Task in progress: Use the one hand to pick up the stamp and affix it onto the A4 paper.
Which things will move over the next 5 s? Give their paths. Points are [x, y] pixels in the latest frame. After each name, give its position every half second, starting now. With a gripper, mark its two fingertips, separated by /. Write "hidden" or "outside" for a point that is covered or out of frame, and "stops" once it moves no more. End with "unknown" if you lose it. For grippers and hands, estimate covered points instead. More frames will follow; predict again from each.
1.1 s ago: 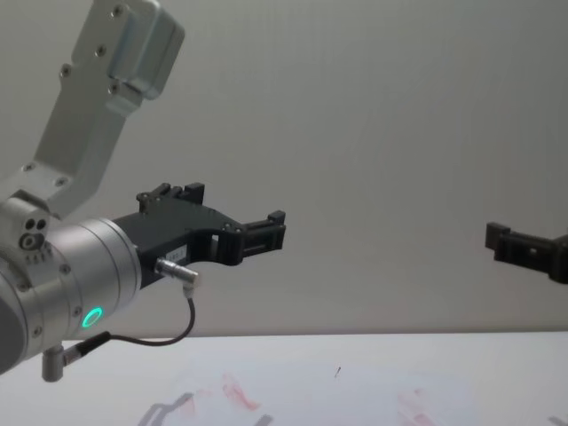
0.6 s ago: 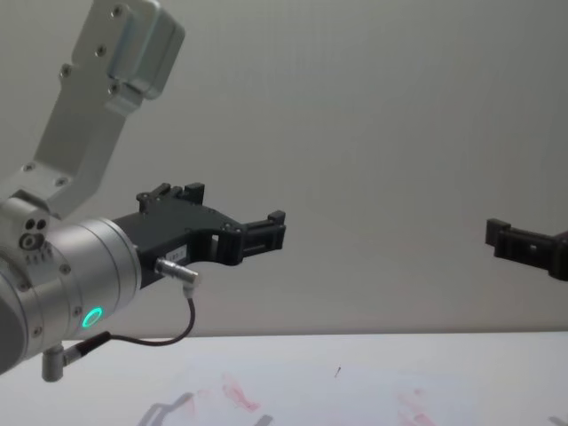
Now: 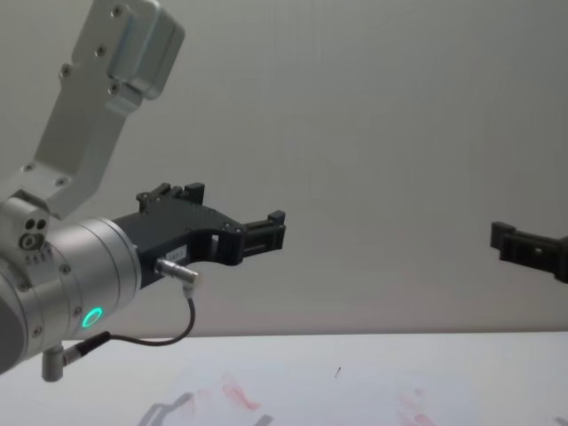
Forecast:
wooden stamp: hidden hidden hidden hidden hidden hidden hidden [557, 406] [501, 355] [409, 358] [379, 394]
right gripper: [496, 234]/[566, 222] [544, 264]/[566, 253] outside outside outside outside outside outside [483, 347]/[511, 336] [392, 351]/[419, 341] [366, 393]/[391, 388]

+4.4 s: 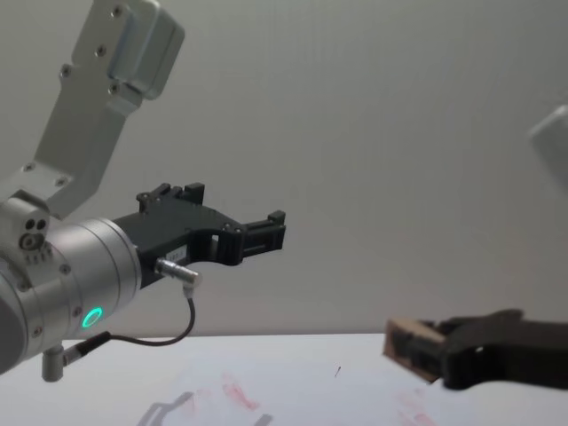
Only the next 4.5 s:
wooden stamp: [414, 351] [385, 387] [356, 422] [354, 417] [402, 304] [520, 335] hidden hidden hidden hidden
right gripper: [397, 343]/[424, 332] [371, 384]/[397, 379] [345, 424]/[369, 424] [342, 423]/[367, 411] [387, 296]/[414, 289] [517, 331]/[529, 325] outside outside outside outside

